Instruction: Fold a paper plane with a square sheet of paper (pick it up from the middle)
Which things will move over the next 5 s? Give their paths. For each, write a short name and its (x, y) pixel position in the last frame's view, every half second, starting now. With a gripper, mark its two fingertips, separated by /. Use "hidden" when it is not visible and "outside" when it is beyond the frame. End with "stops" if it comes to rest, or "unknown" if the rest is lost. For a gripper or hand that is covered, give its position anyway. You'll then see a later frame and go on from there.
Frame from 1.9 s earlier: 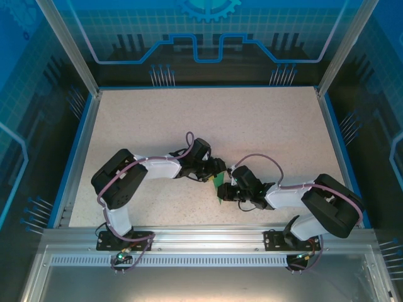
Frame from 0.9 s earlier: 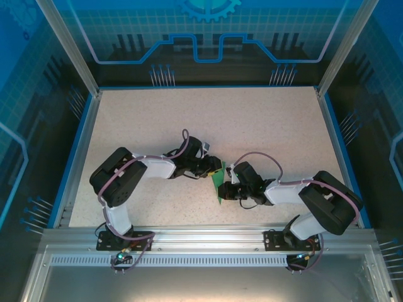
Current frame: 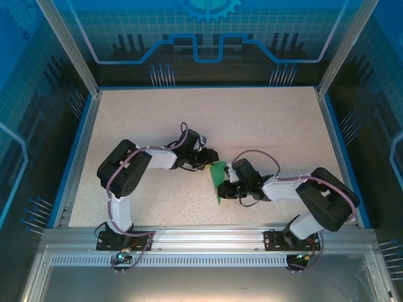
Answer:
robot's left gripper: (213, 164)/(218, 160) (210, 158)/(215, 154) (203, 152)/(209, 148) (214, 168)/(219, 165) (210, 173)/(216, 170) (211, 173)/(216, 169) (210, 173)/(216, 170) (210, 171)/(216, 168) (210, 167)/(216, 164) (208, 172)/(214, 168) (208, 176)/(214, 172)

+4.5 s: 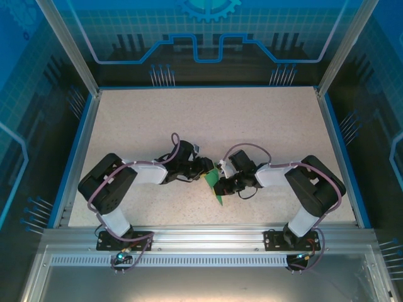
green paper plane: (212, 181) (213, 181) (213, 181) (213, 181) (213, 181) (212, 181) (212, 181) (211, 181) (210, 181) (209, 176) (215, 166)
robot's left gripper: (208, 172)/(214, 168) (208, 176)/(214, 172) (208, 176)/(213, 172) (207, 176)/(213, 172) (204, 177)/(219, 171) (200, 182)/(211, 179) (200, 183)/(203, 182) (199, 184)/(202, 183) (199, 184)/(202, 183) (199, 183)/(202, 182) (180, 174)/(189, 170)
robot's right gripper: (214, 192)/(214, 192) (214, 192)/(215, 192) (215, 194)/(216, 193) (218, 196)/(221, 196) (230, 179)/(237, 179) (225, 183)/(232, 184) (215, 184)/(223, 183) (212, 186)/(220, 184) (210, 186)/(220, 184) (212, 190)/(213, 189) (217, 167)/(218, 166)

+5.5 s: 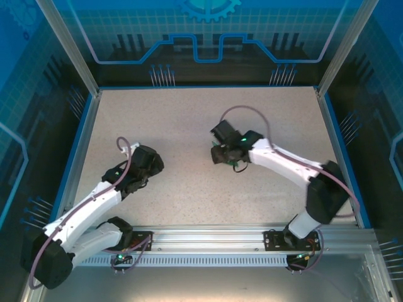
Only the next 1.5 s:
green paper plane: (227, 154) (241, 160) stops
robot's left gripper: (140, 168)/(156, 160) (126, 169)/(143, 161) (116, 170)/(137, 159) (124, 151)/(146, 148)
robot's right gripper: (218, 156)/(231, 154) (235, 167)/(242, 167) (264, 148)/(280, 151) (267, 146)/(285, 146)

